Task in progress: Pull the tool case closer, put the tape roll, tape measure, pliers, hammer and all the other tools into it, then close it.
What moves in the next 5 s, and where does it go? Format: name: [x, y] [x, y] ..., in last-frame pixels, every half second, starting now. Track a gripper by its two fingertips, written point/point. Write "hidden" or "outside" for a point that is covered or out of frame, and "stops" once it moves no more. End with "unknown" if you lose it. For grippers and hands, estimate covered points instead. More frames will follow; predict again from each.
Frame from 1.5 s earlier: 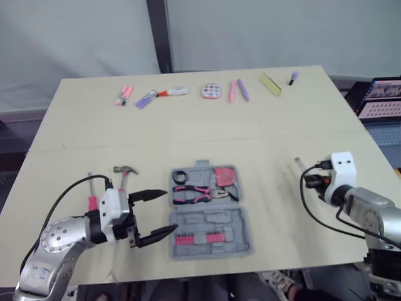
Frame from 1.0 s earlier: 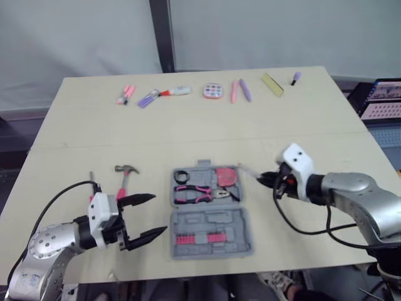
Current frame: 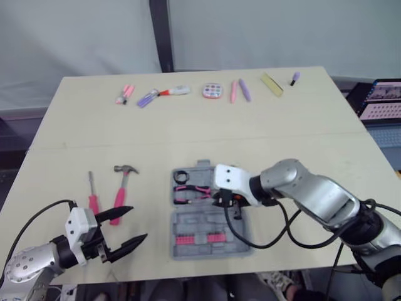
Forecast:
clear voltage tester pen: [212, 200] [208, 205] [203, 210] [199, 214] stops
left gripper: [133, 208]/[148, 234] [134, 216]/[147, 245] [135, 224]/[146, 257] [138, 227]/[148, 262] [140, 225]/[151, 259] [143, 224]/[155, 257] [146, 223]/[157, 256] [147, 223]/[157, 256] [146, 223]/[157, 256] [149, 221]/[160, 255] [152, 218]/[163, 251]
right gripper: [212, 197]/[212, 203] [208, 202]/[208, 208] [204, 207]/[204, 212] [200, 211]/[200, 215] [199, 212]/[199, 218] [198, 208]/[198, 222] [199, 209]/[199, 216] [199, 208]/[199, 211] [199, 209]/[199, 212] [199, 211]/[199, 214] [197, 212]/[197, 215]

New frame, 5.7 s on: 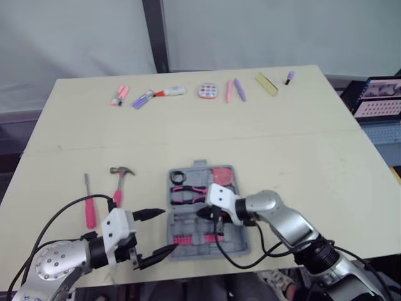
left gripper: [165, 211]/[179, 244] [167, 209]/[181, 242] [168, 207]/[182, 240] [155, 209]/[168, 241] [146, 215]/[158, 245] [152, 216]/[163, 246] [152, 215]/[165, 244] [145, 213]/[160, 240] [134, 220]/[154, 241] [120, 211]/[144, 225] [106, 202]/[134, 209]
right gripper: [196, 212]/[196, 215] [197, 212]/[197, 215] [197, 212]/[197, 215] [199, 213]/[199, 216] [201, 215]/[201, 218] [214, 213]/[214, 216] [238, 214]/[235, 224] [272, 221]/[261, 243] [277, 228]/[265, 253] [277, 224]/[266, 251] [278, 220]/[267, 250]

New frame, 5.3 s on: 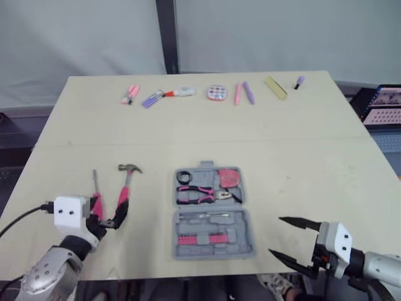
pink-handled hammer: [122, 193] [122, 193] [122, 193] [122, 193] [125, 193] [123, 191] [131, 202] [155, 205] [177, 208] [195, 214] [207, 220]
left gripper: [98, 197]/[128, 199] [102, 184]/[131, 184] [108, 177]/[135, 177] [120, 175]/[138, 175] [126, 174]/[135, 173] [126, 172]/[132, 172] [152, 182]/[155, 186] [180, 193]/[182, 198] [205, 204]/[206, 208] [222, 212]/[223, 217] [234, 219]/[234, 224]
right gripper: [279, 218]/[268, 249] [280, 216]/[268, 245] [280, 214]/[268, 243] [283, 214]/[271, 243] [284, 214]/[271, 243] [286, 214]/[273, 243] [284, 211]/[273, 242] [283, 212]/[272, 243] [282, 214]/[271, 245] [282, 217]/[272, 248] [286, 219]/[276, 250]

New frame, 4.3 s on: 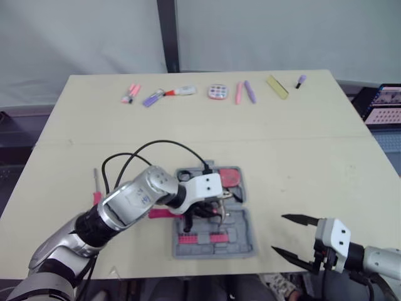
pink-handled hammer: [190, 211] [202, 218] [209, 222] [212, 224] [215, 227] [215, 228] [215, 230] [216, 231] [215, 231] [214, 228] [214, 226]
left gripper: [217, 209]/[218, 214] [229, 217]/[229, 221] [235, 221]/[235, 225] [238, 223]/[238, 227] [240, 225]/[240, 230] [241, 215]/[244, 230] [236, 208]/[242, 223] [230, 217]/[232, 220] [228, 225]/[230, 228] [225, 227]/[225, 230] [228, 219]/[229, 223]
right gripper: [281, 216]/[271, 246] [285, 218]/[275, 249] [287, 219]/[276, 250] [288, 219]/[277, 249] [288, 219]/[277, 249] [289, 218]/[277, 248] [288, 216]/[277, 246] stops

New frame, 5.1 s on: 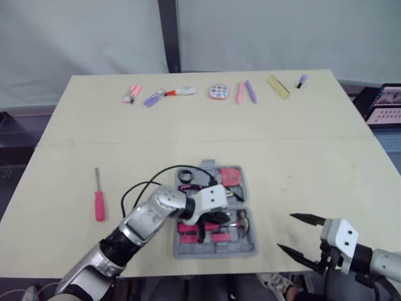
left gripper: [229, 218]/[230, 221] [221, 221]/[222, 224] [218, 221]/[219, 224] [219, 222]/[220, 225] [220, 223]/[221, 226] [220, 225]/[221, 228] [221, 226]/[222, 230] [195, 205]/[198, 211] [169, 191]/[176, 199] [141, 205]/[158, 216] [117, 209]/[141, 218]
right gripper: [289, 214]/[277, 244] [291, 216]/[279, 245] [290, 211]/[278, 240] [289, 212]/[277, 241] [289, 212]/[277, 242] [289, 213]/[278, 243] [289, 213]/[278, 243] [288, 211]/[276, 242] [286, 211]/[274, 241] [283, 217]/[269, 246] [278, 216]/[265, 246]

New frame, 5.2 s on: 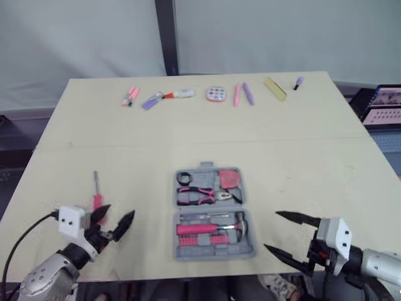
pink-handled screwdriver: [96, 200] [96, 200] [96, 200] [96, 200] [96, 200] [120, 189] [143, 177] [176, 191] [193, 217] [206, 238] [210, 243]
left gripper: [111, 204]/[135, 210] [90, 184]/[120, 179] [82, 191]/[110, 190] [85, 193]/[112, 192] [88, 195]/[113, 193] [117, 184]/[134, 184] [146, 172]/[154, 175] [180, 188]/[183, 193] [195, 214]/[197, 222] [207, 236]/[208, 244] [212, 242]/[213, 249]
right gripper: [275, 212]/[263, 244] [274, 208]/[266, 241] [276, 212]/[268, 244] [277, 211]/[268, 243] [278, 211]/[268, 243] [279, 208]/[269, 240] [281, 205]/[270, 236] [281, 206]/[272, 237] [282, 207]/[273, 239] [273, 213]/[267, 247] [272, 219]/[267, 254]

